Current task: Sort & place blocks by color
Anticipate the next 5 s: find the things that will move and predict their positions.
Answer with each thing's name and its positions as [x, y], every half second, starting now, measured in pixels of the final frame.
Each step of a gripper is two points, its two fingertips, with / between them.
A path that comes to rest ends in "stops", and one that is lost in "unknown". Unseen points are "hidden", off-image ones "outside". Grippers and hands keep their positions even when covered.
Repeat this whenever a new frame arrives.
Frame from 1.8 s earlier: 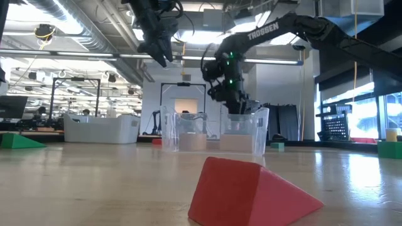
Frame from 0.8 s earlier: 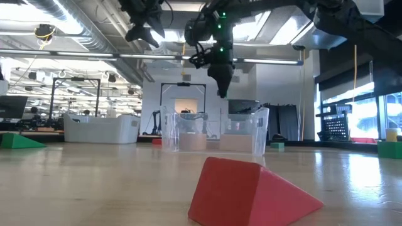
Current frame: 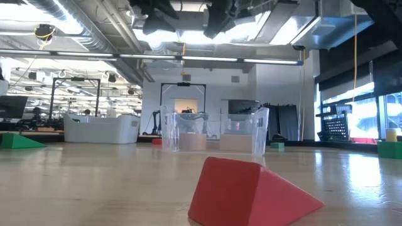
robot's left gripper: [176, 28]/[179, 17] [187, 19]/[189, 8] [194, 24]/[200, 13] [200, 26]/[205, 14] [202, 29]/[207, 17] [199, 33]/[204, 21] [204, 36]/[208, 25] [203, 37]/[207, 27] [202, 35]/[204, 26] [202, 31]/[205, 20] [203, 31]/[207, 20]
robot's right gripper: [208, 39]/[211, 40] [207, 34]/[209, 34] [207, 34]/[209, 34] [207, 34]/[209, 33] [206, 33]/[208, 32] [205, 33]/[207, 32] [206, 33]/[207, 32] [206, 32]/[208, 31] [204, 31]/[206, 30] stops

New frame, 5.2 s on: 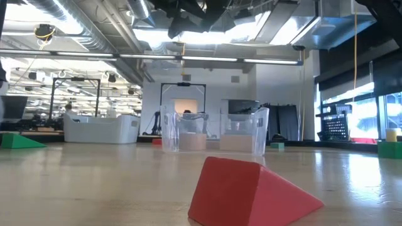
robot's left gripper: [203, 31]/[207, 19] [205, 30]/[208, 20] [206, 27]/[207, 24] [203, 30]/[204, 27] [199, 33]/[200, 30] [201, 30]/[202, 28] [193, 17]/[193, 17] [185, 27]/[186, 25] [183, 29]/[184, 26] [181, 28]/[179, 26] [181, 29]/[179, 27]

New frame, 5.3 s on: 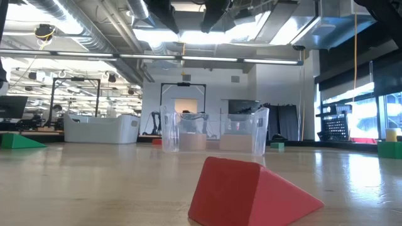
robot's left gripper: [178, 31]/[177, 29] [177, 32]/[176, 29] [177, 32]/[177, 29] [184, 28]/[184, 25] [169, 38]/[169, 37] [164, 40]/[163, 39] [168, 37]/[162, 37] [170, 36]/[165, 37] [184, 27]/[180, 30] [185, 27]/[188, 23] [188, 23]/[192, 11]

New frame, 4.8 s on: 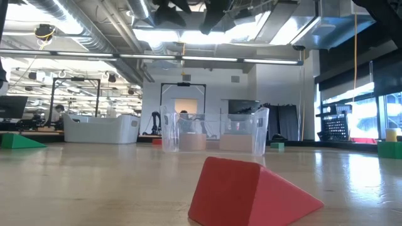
small green block: hidden hidden hidden hidden [216, 16] [218, 14] [219, 17] [217, 11] [214, 4] stops
robot's left gripper: [186, 24]/[190, 12] [193, 26]/[198, 15] [194, 29]/[198, 18] [189, 34]/[185, 31] [200, 21]/[194, 20] [211, 6]/[203, 9] [208, 9]/[203, 16] outside outside outside outside/[212, 3]
robot's right gripper: [203, 34]/[205, 33] [203, 34]/[205, 33] [203, 34]/[205, 32] [203, 33]/[205, 32] [212, 18]/[214, 22] [217, 18]/[217, 25] [217, 17]/[217, 24] [215, 10]/[214, 19] outside/[210, 10] outside/[208, 4] outside/[207, 2]

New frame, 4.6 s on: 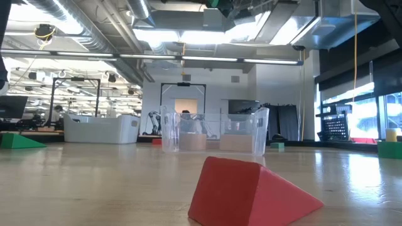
small green block: [212, 2] [212, 1] [213, 1] [213, 1] [205, 5] [192, 12] [175, 15] [145, 5] [99, 8] hidden hidden
robot's left gripper: outside/[209, 2] outside/[212, 3] outside/[213, 1] [213, 4]/[209, 7] [211, 6]/[208, 9] [201, 18]/[198, 20] [181, 19]/[178, 19] [147, 13]/[144, 12] [98, 17]/[94, 12] outside outside
robot's right gripper: outside/[207, 3] outside/[206, 2] outside/[207, 1] outside/[206, 3] outside/[206, 11] [211, 5]/[207, 17] [227, 19]/[223, 28] [231, 32]/[229, 35] [228, 31]/[227, 34] [226, 30]/[225, 33] [223, 28]/[222, 32]

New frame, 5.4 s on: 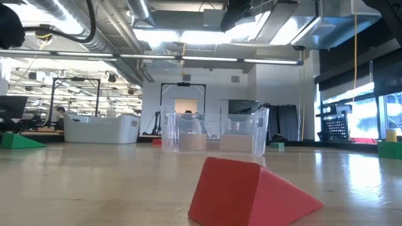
robot's left gripper: outside outside [19, 51]/[19, 37] [26, 74]/[35, 70] [31, 79]/[41, 77] [40, 79]/[51, 77] [45, 78]/[59, 75] [48, 86]/[70, 82] [44, 107]/[59, 110] [32, 121]/[43, 130] [10, 133]/[18, 147]
robot's right gripper: [221, 27]/[221, 30] [221, 27]/[221, 30] [221, 27]/[221, 31] [223, 4]/[216, 15] [223, 3]/[216, 14] [222, 3]/[215, 14] stops

